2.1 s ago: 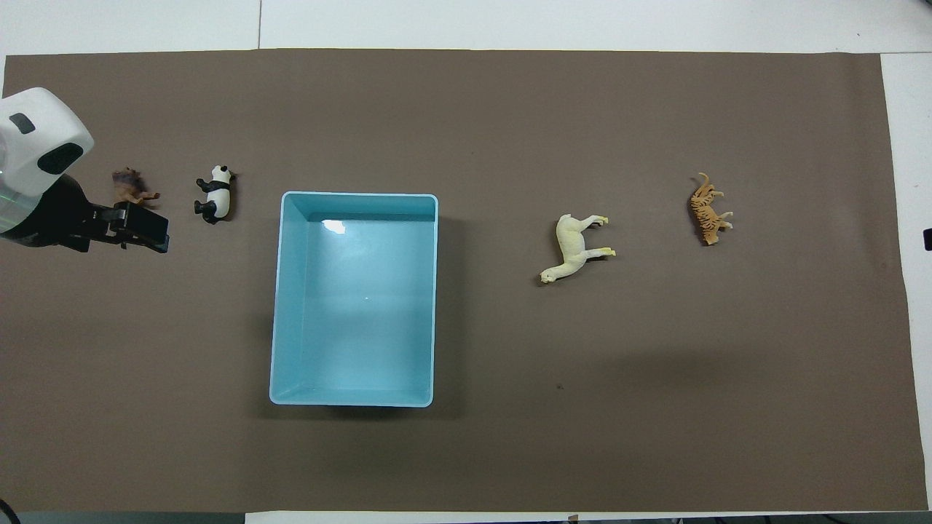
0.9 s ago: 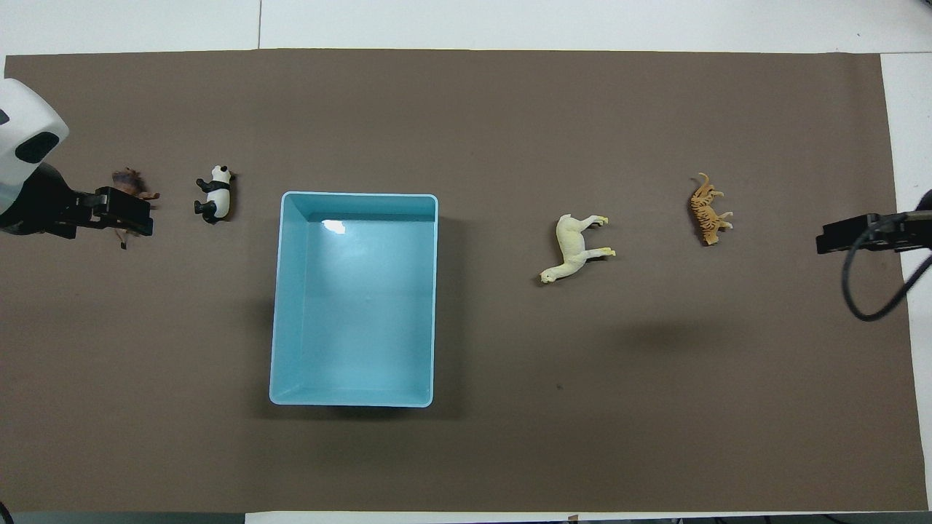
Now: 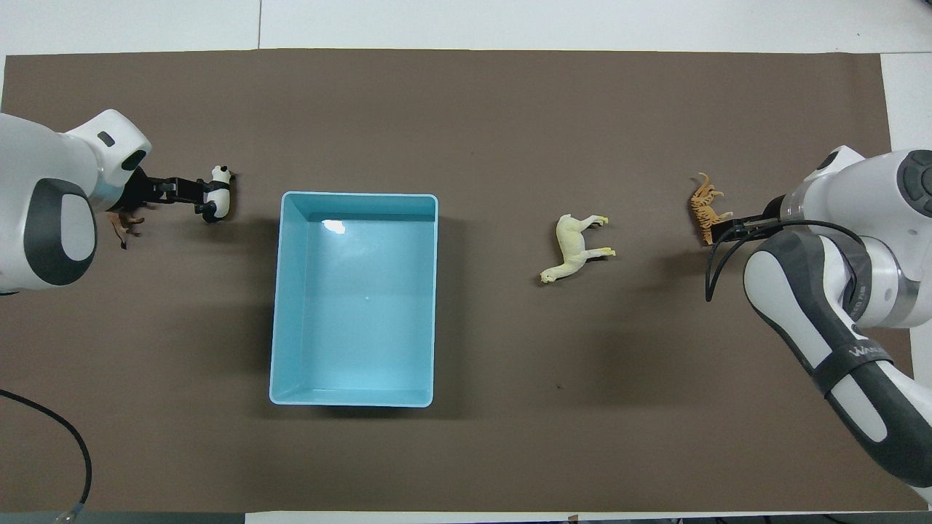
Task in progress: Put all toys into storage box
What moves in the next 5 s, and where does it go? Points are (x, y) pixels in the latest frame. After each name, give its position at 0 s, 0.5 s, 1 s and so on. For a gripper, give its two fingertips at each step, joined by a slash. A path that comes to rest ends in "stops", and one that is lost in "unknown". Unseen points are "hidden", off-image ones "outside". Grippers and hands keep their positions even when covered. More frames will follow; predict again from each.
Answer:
black and white toy panda: (216, 194) (215, 194) (214, 193) (199, 179) (244, 193) (312, 250) (342, 297) (338, 298) (338, 298) (338, 298) hidden
orange toy tiger: (709, 211) (709, 211) (709, 211) (709, 209) (715, 204) (730, 185) (694, 174) (588, 192) hidden hidden hidden
robot's left gripper: (199, 197)/(146, 198) (231, 201)/(182, 204) (228, 209)/(197, 210) (222, 199)/(196, 202) (234, 205)/(202, 212) (360, 274)/(329, 281) (358, 273)/(300, 288) (200, 218)/(140, 226) (134, 173)/(78, 178) (106, 171)/(54, 180) (134, 166)/(86, 176)
robot's right gripper: (772, 229)/(718, 235) (756, 219)/(705, 227) (741, 209)/(691, 218) (733, 211)/(687, 218) (715, 211)/(701, 214) (735, 184)/(720, 186) (695, 175)/(676, 175) (553, 218)/(533, 214) (390, 283)/(370, 278) (363, 301)/(345, 297) (400, 303)/(343, 282)

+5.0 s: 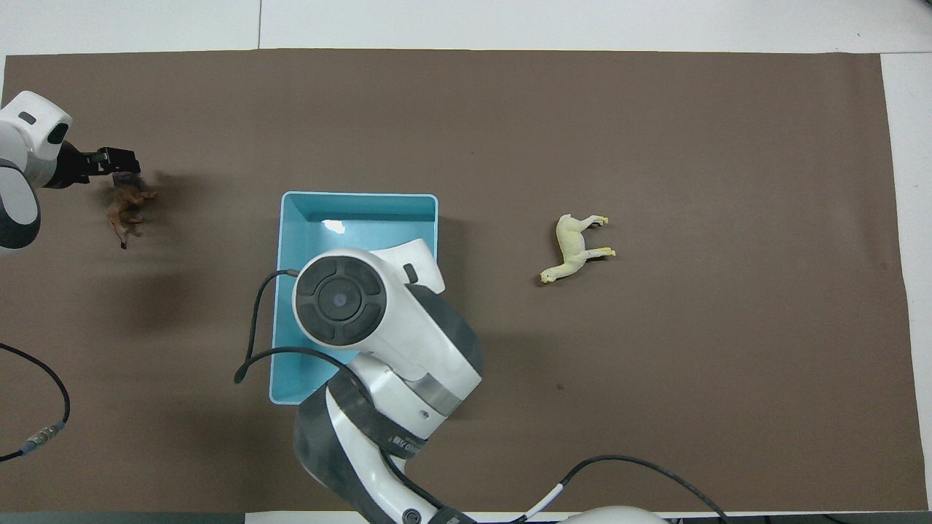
orange toy tiger: hidden (395, 307) (395, 307) (395, 307) (396, 307) (412, 309) stops
brown toy lion: (131, 204) (126, 203) (141, 191) (271, 219) (344, 284) (368, 278) (368, 278) (368, 278) hidden hidden (366, 277)
cream toy llama: (575, 247) hidden (575, 247) (575, 247) (575, 247) (571, 239) (525, 222) (422, 255) hidden hidden (363, 341)
robot's left gripper: (134, 166)/(86, 176) (137, 181)/(110, 187) (161, 172)/(138, 180) (290, 196)/(264, 210) (355, 259)/(330, 271) (364, 240)/(310, 267) (206, 249)/(138, 260) (179, 253)/(107, 257) stops
robot's right gripper: (399, 304)/(343, 283) (547, 206)/(488, 192) (591, 237)/(539, 232) (598, 238)/(547, 236) (598, 242)/(554, 242) (583, 234)/(560, 235) (558, 207)/(530, 206) (410, 254)/(380, 250) (355, 291)/(324, 289) (391, 282)/(330, 267) (609, 166)/(543, 143)

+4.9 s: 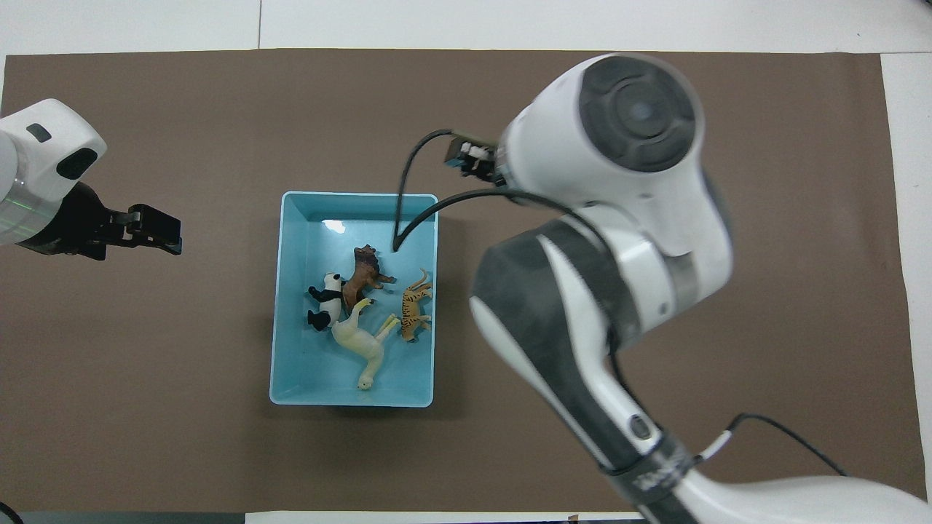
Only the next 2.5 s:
robot's right gripper: (535, 194)/(472, 167) (799, 139)/(731, 137) (926, 190)/(852, 193) outside/(890, 237) outside outside/(919, 244)

